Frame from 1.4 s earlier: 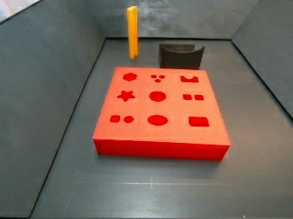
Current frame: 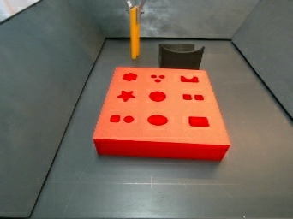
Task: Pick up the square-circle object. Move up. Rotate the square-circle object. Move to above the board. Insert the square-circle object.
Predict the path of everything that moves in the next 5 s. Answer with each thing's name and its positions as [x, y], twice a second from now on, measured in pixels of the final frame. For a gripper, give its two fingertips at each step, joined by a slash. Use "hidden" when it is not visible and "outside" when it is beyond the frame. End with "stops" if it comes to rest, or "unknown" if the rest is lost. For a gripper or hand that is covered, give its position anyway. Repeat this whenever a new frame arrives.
yellow two-pronged square-circle peg: [135, 32] [134, 32] [133, 32] [134, 22] [130, 12] [127, 6] [127, 13] [127, 20] [127, 27] [127, 34] [128, 40]
gripper: [144, 23]/[129, 21] [142, 23]/[131, 22] [141, 24]/[130, 22] [141, 9]/[129, 9] outside outside outside outside [135, 22]/[122, 22] [136, 30]/[123, 30] [136, 30]/[123, 30]

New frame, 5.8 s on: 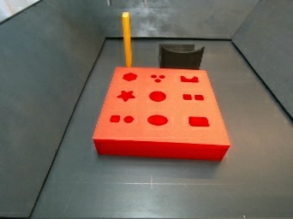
yellow two-pronged square-circle peg: [127, 40] [127, 40] [127, 40] [127, 40] [127, 40] [127, 40] [127, 40] [128, 40] [140, 25] [150, 8] [153, 0]
gripper: [145, 7]/[114, 8] [143, 1]/outside [141, 2]/outside [138, 3]/outside [132, 4]/outside [127, 4]/outside [127, 21]/[129, 12] [129, 33]/[130, 28] [143, 13]/[143, 9] outside outside

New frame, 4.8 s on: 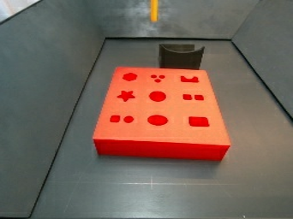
yellow two-pronged square-circle peg: [154, 0] [151, 0] [148, 0] [145, 0] [141, 0] [139, 0] [132, 11] [125, 45] [123, 70] [122, 72] [120, 83]
gripper: outside outside outside outside outside outside outside [141, 32]/[114, 30] [138, 62]/[113, 61] [137, 63]/[112, 62] [135, 73]/[111, 71]

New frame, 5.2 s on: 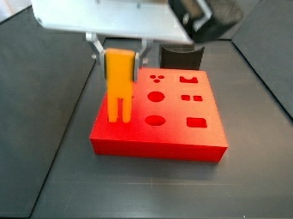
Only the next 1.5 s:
yellow two-pronged square-circle peg: [120, 88] [119, 96] [110, 102] [109, 107]
red board with shaped holes: [159, 113] [158, 114] [155, 117] [155, 119]
gripper: [134, 80]/[111, 78] [133, 90]/[110, 88] [124, 94]/[102, 93] [121, 100]/[99, 99]

